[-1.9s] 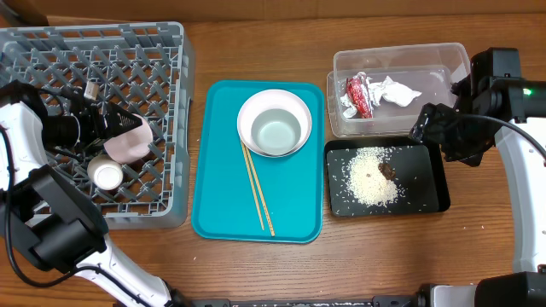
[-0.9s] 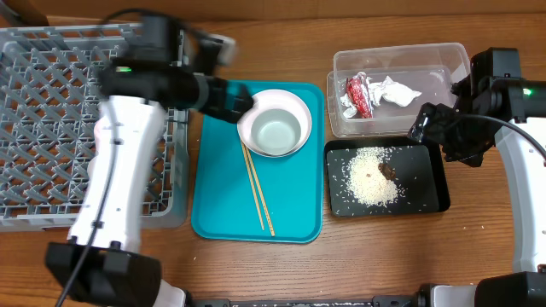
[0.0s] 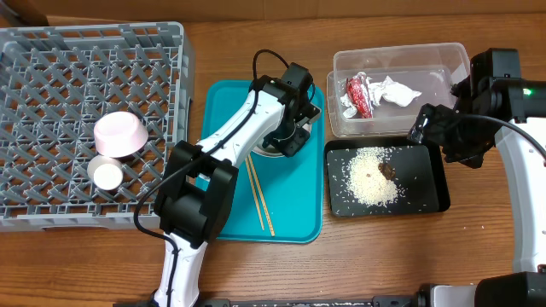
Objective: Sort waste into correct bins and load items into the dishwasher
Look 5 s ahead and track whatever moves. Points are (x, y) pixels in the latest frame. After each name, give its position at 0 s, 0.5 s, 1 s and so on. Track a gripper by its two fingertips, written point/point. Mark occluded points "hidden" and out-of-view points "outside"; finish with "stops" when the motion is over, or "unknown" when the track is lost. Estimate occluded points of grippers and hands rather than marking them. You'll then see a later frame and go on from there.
grey bowl: (276, 131) (259, 114) (223, 82) (160, 65) (150, 74) (148, 68) (137, 71) (131, 79) (125, 89) hidden hidden
robot's left gripper: (285, 144)/(294, 151) (280, 144)/(280, 144) (245, 86)/(245, 86) (174, 67)/(174, 67) (154, 69)/(154, 69) (149, 64)/(149, 64) (138, 70)/(138, 70) (129, 85)/(131, 82) (111, 100)/(118, 84) (144, 96)/(173, 83) (168, 146)/(212, 137)
robot's right gripper: (409, 137)/(447, 154) (409, 138)/(447, 155) (409, 138)/(447, 155) (409, 139)/(446, 155) (409, 140)/(447, 157) (409, 140)/(447, 157) (409, 141)/(447, 158) (409, 142)/(447, 159) (409, 145)/(447, 161) (413, 148)/(454, 165) (414, 149)/(455, 166)

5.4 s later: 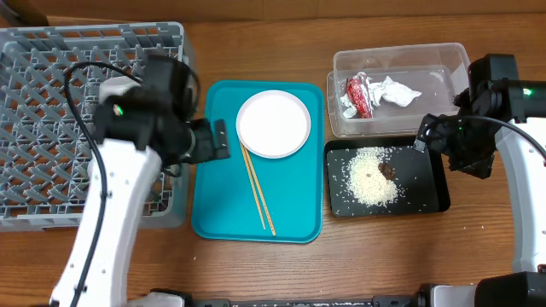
wooden chopstick: (253, 183) (253, 183) (245, 187) (238, 188) (226, 164) (181, 128) hidden hidden hidden hidden hidden
robot's left gripper: (182, 155)/(228, 146) (207, 175)/(248, 170) (220, 189)/(252, 188) (235, 191)/(237, 191) (233, 174)/(233, 174) (176, 119)/(176, 119) (152, 113)/(164, 111) (174, 119)/(198, 116) (247, 161)/(274, 158) (252, 192)/(275, 186) (252, 194)/(270, 189)

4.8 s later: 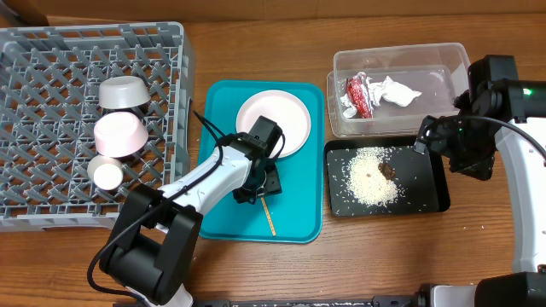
wooden chopstick: (259, 190) (259, 190) (256, 191) (240, 181) (199, 136) (173, 121) hidden hidden hidden hidden hidden
pale pink plate: (274, 124) (274, 124) (274, 124) (274, 124) (274, 124) (274, 124) (274, 124) (274, 124) (274, 124) (260, 115) (237, 100)
robot's left gripper: (252, 195)/(272, 189) (250, 194)/(267, 189) (253, 194)/(257, 193) (240, 192)/(240, 192) (202, 120)/(202, 120) (168, 108)/(169, 108) (163, 122)/(182, 122) (225, 113)/(264, 123) (278, 121)/(310, 137) (279, 157)/(285, 160) (282, 149)/(282, 149)

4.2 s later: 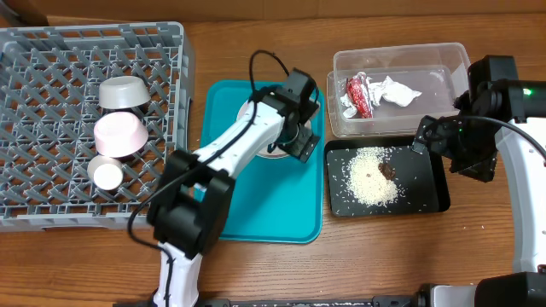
pale pink plate: (274, 124) (251, 109) (227, 94) (204, 79) (183, 84) (170, 99) (168, 107) stops
robot's left gripper: (278, 137)/(306, 153) (281, 157)/(281, 157) (285, 128)/(285, 128) (229, 78)/(229, 78) (188, 71)/(188, 71) (174, 85)/(189, 75) (137, 95)/(172, 80) (138, 136)/(185, 124) (140, 168)/(187, 156) (133, 194)/(183, 188) (136, 205)/(186, 198)
robot's right gripper: (413, 152)/(459, 171) (413, 151)/(459, 170) (413, 152)/(459, 171) (413, 152)/(459, 171) (413, 152)/(459, 171) (413, 152)/(459, 170) (402, 108)/(442, 126) (373, 119)/(416, 125) (381, 139)/(425, 144) (399, 170)/(446, 174) (396, 169)/(442, 173)

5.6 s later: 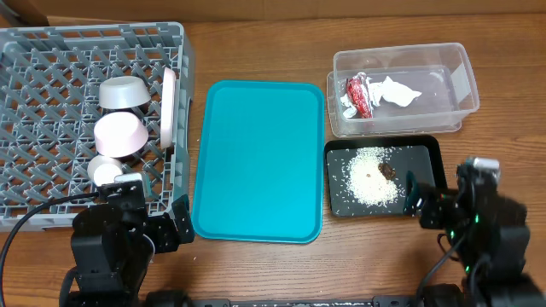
robot's left gripper: (136, 205)/(186, 198) (136, 205)/(186, 198) (136, 205)/(186, 198) (136, 205)/(186, 198) (136, 205)/(186, 198) (137, 206)/(187, 200) (159, 183)/(205, 185) (160, 176)/(205, 177) (163, 180)/(207, 181) stops
robot's right gripper: (409, 175)/(457, 179) (411, 169)/(457, 169) (406, 168)/(450, 167) (402, 172)/(446, 171) stops

